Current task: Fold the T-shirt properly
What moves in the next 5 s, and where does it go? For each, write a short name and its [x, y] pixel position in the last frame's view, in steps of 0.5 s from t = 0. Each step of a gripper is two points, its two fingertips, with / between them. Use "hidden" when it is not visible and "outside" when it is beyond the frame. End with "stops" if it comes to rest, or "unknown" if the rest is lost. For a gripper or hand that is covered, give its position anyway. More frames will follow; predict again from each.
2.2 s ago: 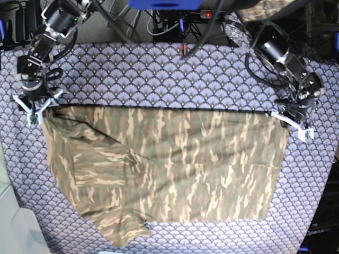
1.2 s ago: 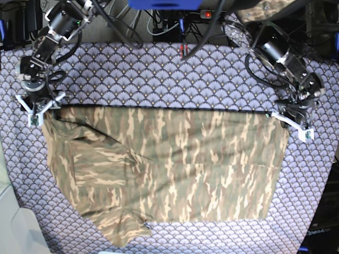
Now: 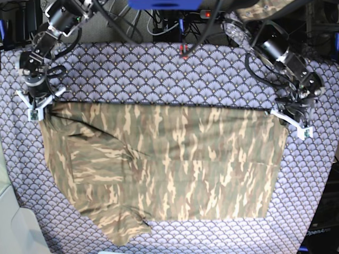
camouflage T-shirt: [161, 163] [160, 156] [161, 144] [163, 134] [164, 129] [165, 125] [167, 123] [174, 116] stops
robot's left gripper: [283, 122]/[282, 122] [291, 116]/[290, 116] [292, 99]/[291, 99] [296, 84]/[295, 84] [298, 82]/[297, 82] [297, 79]/[297, 79] [309, 73]/[296, 75] [322, 56]/[310, 61] [317, 69]/[304, 74] [328, 80]/[313, 84] [326, 90]/[311, 95]
robot's right gripper: [50, 111]/[48, 111] [44, 101]/[43, 101] [43, 86]/[42, 86] [45, 74]/[43, 74] [44, 63]/[43, 63] [45, 63]/[43, 63] [45, 63]/[33, 62] [21, 67]/[10, 64] [26, 68]/[15, 66] [26, 71]/[15, 68] [21, 78]/[10, 75]

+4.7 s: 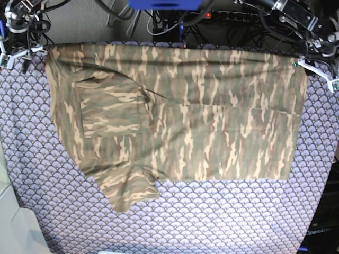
robot's left gripper: [327, 71]/[312, 74] [318, 115]/[303, 118] [284, 163]/[269, 160] [278, 164]/[263, 161] [275, 164]/[260, 161] [274, 164]/[259, 161] [275, 163]/[260, 161] [275, 163]/[260, 161] [279, 167]/[263, 166] [278, 170]/[259, 171] [285, 179]/[266, 182]
robot's right gripper: [25, 73]/[14, 70] [16, 103]/[4, 100] [43, 155]/[32, 153] [68, 177]/[56, 173] [72, 164]/[59, 161] [87, 166]/[74, 164] [86, 165]/[78, 164] [81, 162]/[80, 162] [72, 156]/[71, 156] stops

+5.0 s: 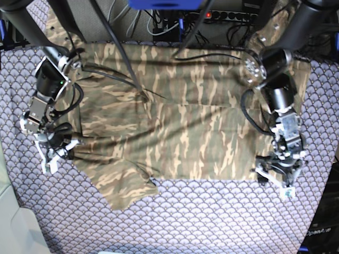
robot's left gripper: [283, 180]/[264, 182] [285, 173]/[267, 176] [288, 170]/[271, 175] [285, 169]/[268, 174] [290, 170]/[273, 175] [290, 164]/[273, 170] [285, 164]/[275, 168] [280, 166]/[279, 166] [275, 167]/[274, 167] [274, 167]/[273, 167] [277, 164]/[276, 164]
robot's right gripper: [72, 155]/[71, 155] [72, 155]/[71, 154] [72, 154]/[71, 154] [74, 153]/[72, 153] [74, 153]/[72, 153] [73, 153]/[72, 153] [73, 153]/[72, 153] [73, 153]/[72, 153] [68, 148]/[66, 148] [73, 149]/[72, 149] [69, 157]/[68, 157]

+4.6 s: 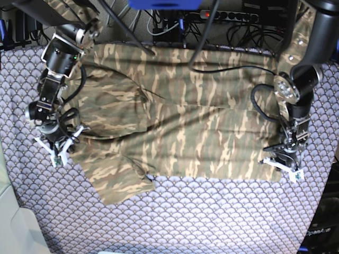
camouflage T-shirt: [172, 114] [172, 112] [173, 109] [174, 102] [174, 96] [173, 90] [173, 86] [173, 84] [172, 82] stops
robot's left gripper: [274, 167]/[273, 167] [282, 170]/[281, 170] [288, 162]/[287, 163] [296, 151]/[294, 151] [300, 144]/[299, 144] [302, 133]/[301, 133] [301, 116]/[300, 116] [300, 109]/[299, 109] [298, 100]/[297, 100] [302, 102]/[301, 101] [298, 97]/[297, 97]
robot's right gripper: [74, 149]/[73, 150] [69, 160]/[68, 160] [65, 147]/[64, 148] [68, 131]/[67, 132] [67, 115]/[65, 115] [66, 94]/[64, 94] [64, 83]/[63, 83] [66, 73]/[65, 73] [71, 63]/[70, 63] [66, 62]/[64, 63] [66, 58]/[65, 58]

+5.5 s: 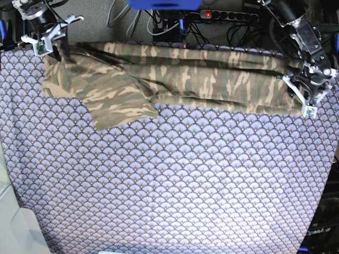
robot's right gripper: [69, 56]/[62, 59] [54, 59]/[38, 63] [54, 94]/[38, 100] [93, 123]/[79, 133] [101, 122]/[88, 129] [104, 124]/[90, 131] [108, 121]/[95, 127] [106, 122]/[100, 125] [102, 123]/[101, 123] [102, 105]/[101, 106] [99, 82]/[98, 83]

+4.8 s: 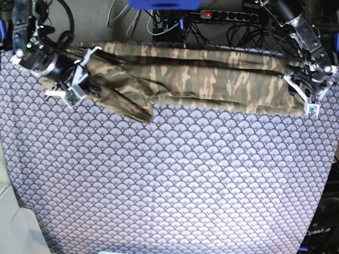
robot's left gripper: [303, 94]/[290, 93] [303, 94]/[291, 93] [307, 95]/[295, 93] [309, 95]/[297, 93] [314, 101]/[301, 99] [313, 101]/[301, 99] [316, 101]/[304, 100] [317, 102]/[303, 100] [320, 102]/[302, 100] [323, 96]/[306, 95] [317, 96]/[300, 95]
robot's right gripper: [99, 90]/[99, 91] [97, 74]/[96, 75] [86, 71]/[85, 72] [73, 72]/[72, 73] [68, 69]/[67, 69] [66, 62]/[65, 63] [59, 60]/[58, 61] [59, 60]/[58, 61] [30, 77]/[20, 81] [63, 82]/[59, 85] [70, 70]/[69, 71]

